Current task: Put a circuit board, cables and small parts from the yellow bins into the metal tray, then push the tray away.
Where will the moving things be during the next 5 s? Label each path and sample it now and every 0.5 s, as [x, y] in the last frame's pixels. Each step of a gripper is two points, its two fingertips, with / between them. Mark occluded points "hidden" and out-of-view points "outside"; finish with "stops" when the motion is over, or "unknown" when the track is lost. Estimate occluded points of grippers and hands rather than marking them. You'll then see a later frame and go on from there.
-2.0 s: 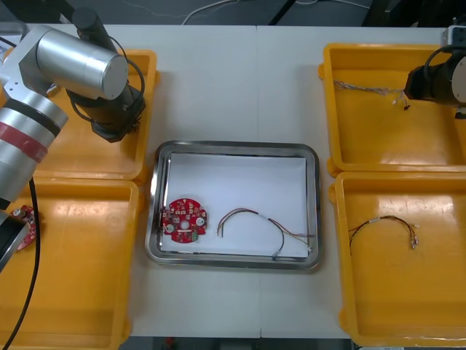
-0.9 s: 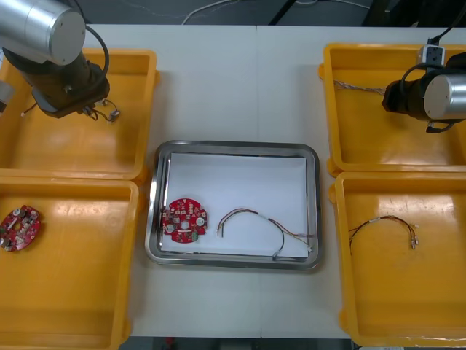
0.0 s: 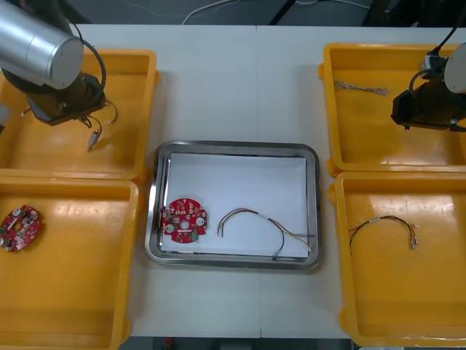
grey twisted cable: [410, 117] [417, 131] [411, 133] [405, 139] [405, 139] [405, 139] [405, 139] [405, 138] [403, 137] [406, 130] [422, 115]
small silver motor with wire: [84, 120] hidden [83, 142] [82, 129] [67, 112] [77, 120] [116, 142] [163, 160] [193, 171] [195, 175] [193, 176]
small silver motor with wire: [95, 136] [82, 147] [82, 151] [84, 149] [84, 149] [84, 149] [84, 149] [84, 149] [84, 149] hidden hidden
left gripper: [80, 120]/[86, 117] [79, 143]/[84, 139] [77, 141]/[83, 138] [77, 128]/[83, 126] [62, 111]/[69, 108] [73, 118]/[80, 116] [112, 139]/[119, 137] [159, 158]/[166, 156] [189, 169]/[196, 168] [190, 173]/[198, 173] [189, 173]/[196, 174]
right gripper: [402, 118]/[404, 121] [414, 133]/[417, 136] [406, 134]/[415, 138] [398, 133]/[424, 140] [400, 126]/[424, 137] [399, 125]/[422, 141] [395, 128]/[415, 145] [392, 131]/[408, 144] [394, 135]/[402, 142] [401, 130]/[406, 133] [417, 112]/[422, 114]

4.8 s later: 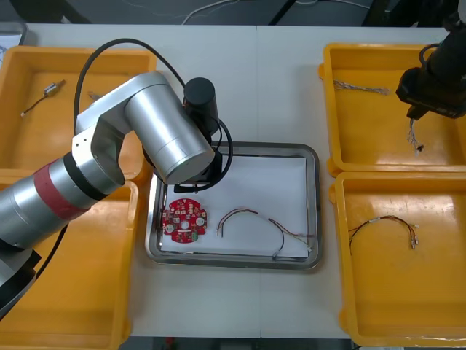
grey twisted cable: [414, 120] [433, 109] [429, 103] [398, 105] [374, 114] [335, 139] [297, 163] [278, 177] [272, 180] stops
left gripper: [190, 174]/[197, 175] [188, 172]/[195, 173] [184, 170]/[197, 172] [180, 168]/[201, 172] [170, 157]/[194, 161] [134, 133]/[159, 138] [95, 115]/[117, 123] [79, 115]/[97, 125] [76, 127]/[91, 139] [71, 131]/[84, 144] [65, 141]/[75, 157]
right gripper: [409, 117]/[415, 120] [428, 104]/[433, 106] [424, 100]/[428, 102] [395, 108]/[399, 111] [373, 117]/[376, 121] [335, 142]/[339, 146] [297, 166]/[300, 169] [277, 178]/[279, 181] [268, 180]/[271, 187] [270, 175]/[274, 192] [284, 157]/[292, 176]

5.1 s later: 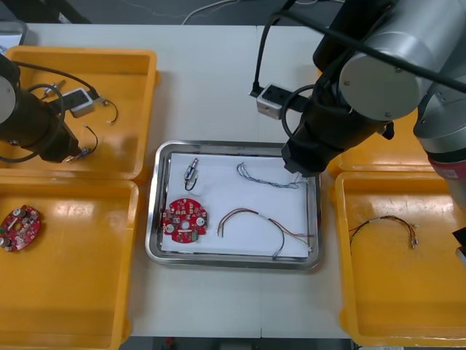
small silver motor with wire: [84, 149] [84, 149] [84, 149] [84, 149] [85, 148] [86, 146] [81, 132] [76, 126] [87, 125] [112, 139] hidden
left gripper: [64, 144]/[74, 160] [75, 145]/[82, 161] [75, 146]/[83, 161] [76, 146]/[83, 161] [78, 147]/[84, 158] [81, 147]/[85, 155] [76, 135]/[79, 142] [71, 128]/[74, 135] [83, 128]/[86, 135] [107, 139]/[112, 145] [140, 148]/[145, 152]
right gripper: [288, 152]/[296, 172] [320, 131]/[332, 136] [370, 147]/[380, 153] [420, 164]/[428, 170] [433, 178]/[440, 185] [436, 192]/[442, 200] stops

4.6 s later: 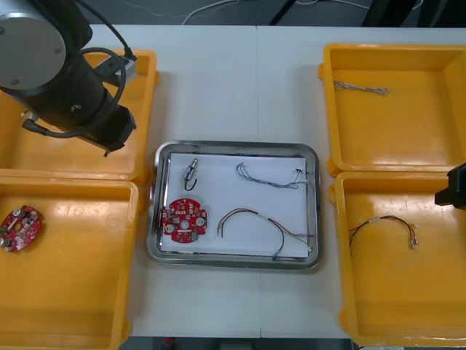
left gripper: [113, 142]/[117, 148] [147, 149]/[153, 153] [181, 156]/[188, 159] [205, 161]/[212, 163] [213, 165]/[220, 167] [215, 168]/[222, 169] [213, 167]/[221, 168] [210, 171]/[217, 172] [208, 174]/[215, 175] [202, 173]/[220, 176] [198, 173]/[221, 176]

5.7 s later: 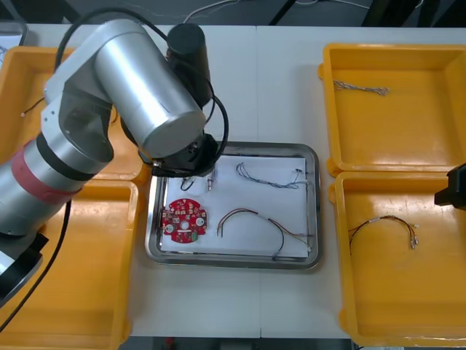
metal tray: [233, 205] [233, 205] [233, 205] [233, 205] [233, 205] [233, 205] [233, 205] [233, 205] [233, 205] [236, 191] [238, 176]
red round circuit board: [184, 220] [184, 220] [184, 220] [184, 220] [184, 220] [184, 220] [184, 220] [184, 220] [184, 220] [187, 206] [190, 192]
multicoloured cable harness: [265, 227] [265, 227] [265, 227] [265, 227] [265, 227] [265, 227] [265, 227] [265, 227] [265, 227] [267, 214] [269, 199]
grey twisted cable: [272, 179] [272, 179] [272, 179] [272, 179] [272, 179] [272, 179] [272, 179] [272, 179] [272, 179] [274, 166] [274, 153]
small silver motor with wire: [189, 175] [189, 175] [189, 175] [189, 175] [189, 175] [189, 175] [189, 175] [189, 175] [189, 175] [193, 162] [194, 149]
small silver motor with wire: [210, 171] [210, 171] [210, 171] [210, 171] [210, 171] [210, 171] [210, 171] [210, 171] [210, 171] [213, 158] [215, 145]
left gripper: [183, 162]/[207, 166] [139, 146]/[164, 150] [98, 134]/[122, 139] [66, 143]/[88, 149] [35, 151]/[55, 160] [41, 154]/[60, 162] [40, 158]/[60, 167] stops
right gripper: [437, 195]/[443, 203] [397, 200]/[403, 210] [358, 206]/[364, 218] [317, 219]/[323, 233] [277, 232]/[282, 249] [255, 246]/[256, 266] [246, 259]/[246, 279] [236, 260]/[236, 281] [232, 265]/[232, 285] [235, 250]/[235, 270] [238, 234]/[238, 254]

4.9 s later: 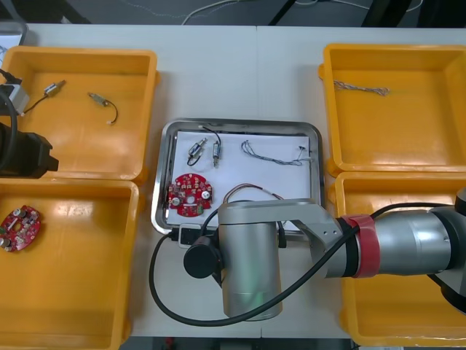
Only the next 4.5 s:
metal tray: [238, 179] [237, 163] [240, 144] [244, 126] [244, 110] [241, 99] [241, 89] [242, 78] [239, 74] [239, 74]
red round circuit board: [190, 195] [189, 182] [193, 163] [198, 144] [198, 128] [196, 117] [198, 106] [199, 94] [197, 89] [197, 89]
multicoloured cable harness: [269, 203] [269, 185] [271, 166] [274, 147] [273, 131] [271, 120] [271, 109] [271, 100] [268, 96] [268, 96]
grey twisted cable: [275, 156] [270, 140] [272, 122] [274, 104] [273, 89] [271, 79] [271, 70] [273, 62] stops
small silver motor with wire: [195, 152] [191, 141] [195, 123] [199, 105] [200, 90] [198, 79] [200, 69] [202, 58] [201, 54] [201, 54]
small silver motor with wire: [216, 147] [211, 134] [214, 116] [217, 99] [218, 84] [216, 74] [218, 64] [220, 53] stops
right gripper: [237, 238]/[238, 257] [238, 219]/[239, 239] [239, 200]/[240, 219] [240, 180]/[241, 198] [240, 163]/[240, 181] [239, 151]/[239, 168] [241, 139]/[240, 157] [242, 126]/[240, 143] [242, 122]/[240, 139] [238, 122]/[237, 139]

